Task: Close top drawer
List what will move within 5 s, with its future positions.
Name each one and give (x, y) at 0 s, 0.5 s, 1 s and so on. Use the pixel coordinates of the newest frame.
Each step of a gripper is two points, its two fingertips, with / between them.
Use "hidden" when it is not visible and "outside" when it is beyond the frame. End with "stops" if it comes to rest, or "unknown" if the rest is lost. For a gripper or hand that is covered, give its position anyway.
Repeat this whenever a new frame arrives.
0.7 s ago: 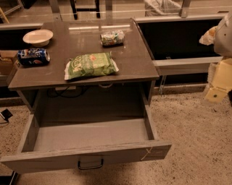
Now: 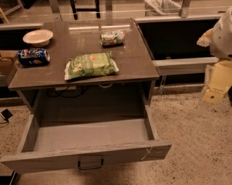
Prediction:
gray drawer with black handle: (89, 128) (89, 128) (89, 128) (89, 128) (89, 128) (89, 128) (89, 128) (89, 127) (89, 127) (89, 125) (90, 118)
robot gripper with yellow fingers: (198, 44)/(204, 104) (184, 79)/(188, 124) (170, 114)/(172, 143) (163, 135)/(164, 143) (163, 137)/(163, 141) (147, 152)/(147, 155) (140, 158)/(141, 162) (137, 161)/(137, 165) (136, 160)/(138, 167) (137, 153)/(140, 173) (139, 138)/(145, 184)

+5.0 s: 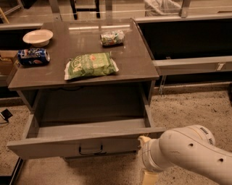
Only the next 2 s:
gray drawer with black handle: (90, 118) (90, 115) (90, 113) (90, 111) (90, 104)
robot gripper with yellow fingers: (139, 138)/(145, 184) (134, 138)/(136, 176) (126, 139)/(127, 159) (119, 138)/(119, 142) (115, 130)/(115, 134)

